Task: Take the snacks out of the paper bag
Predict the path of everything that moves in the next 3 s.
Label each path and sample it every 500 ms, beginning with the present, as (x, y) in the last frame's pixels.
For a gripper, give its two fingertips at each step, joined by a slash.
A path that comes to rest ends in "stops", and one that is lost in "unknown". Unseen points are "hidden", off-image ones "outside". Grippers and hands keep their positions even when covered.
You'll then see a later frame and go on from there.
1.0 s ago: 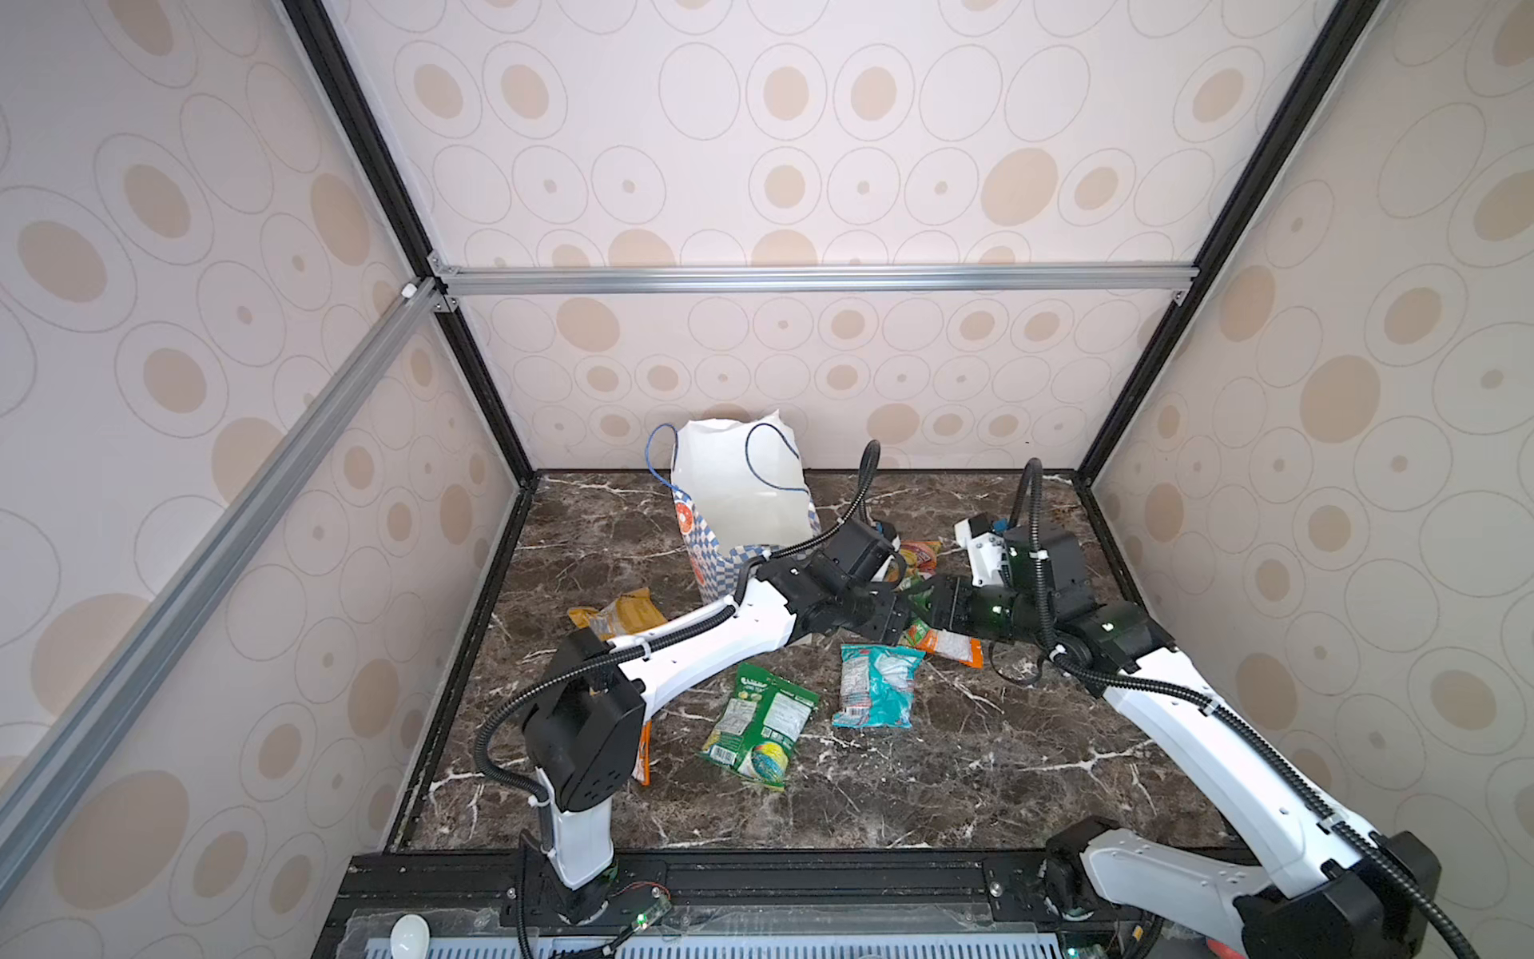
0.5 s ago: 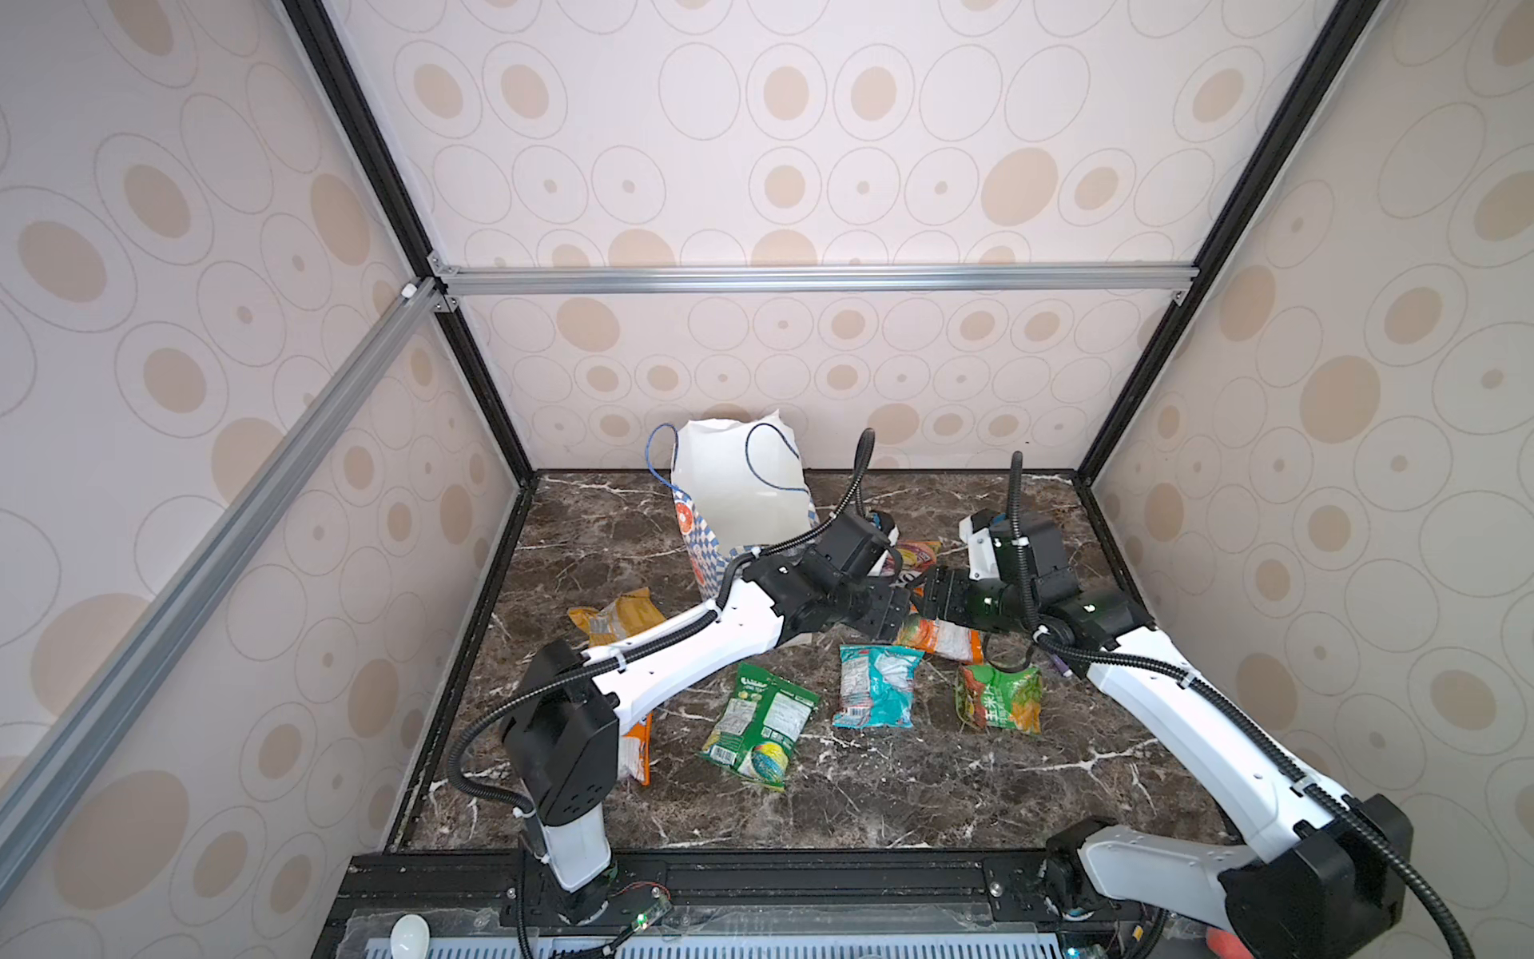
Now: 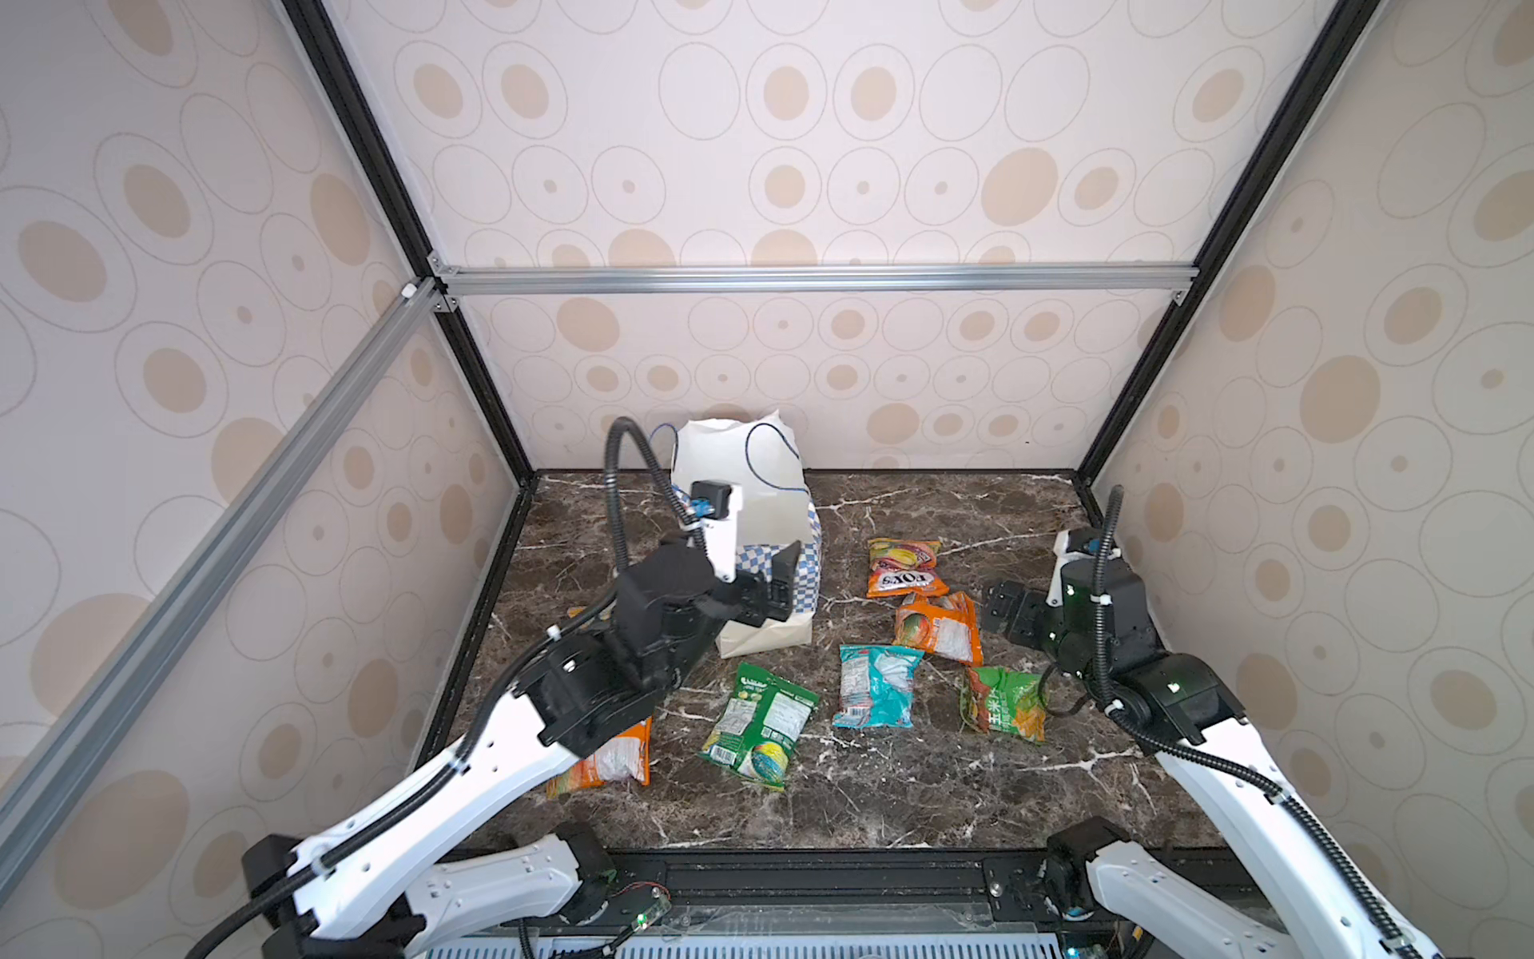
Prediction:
left gripper: (784, 611)/(798, 544) (649, 614)/(694, 588) (545, 613)/(623, 619) (557, 605)/(635, 607) (568, 602)/(638, 597) stops
right gripper: (980, 623)/(990, 583) (975, 629)/(987, 588) (972, 633)/(986, 593) (972, 632)/(988, 593) (971, 631)/(988, 592) (966, 667)/(980, 640) (973, 631)/(990, 590)

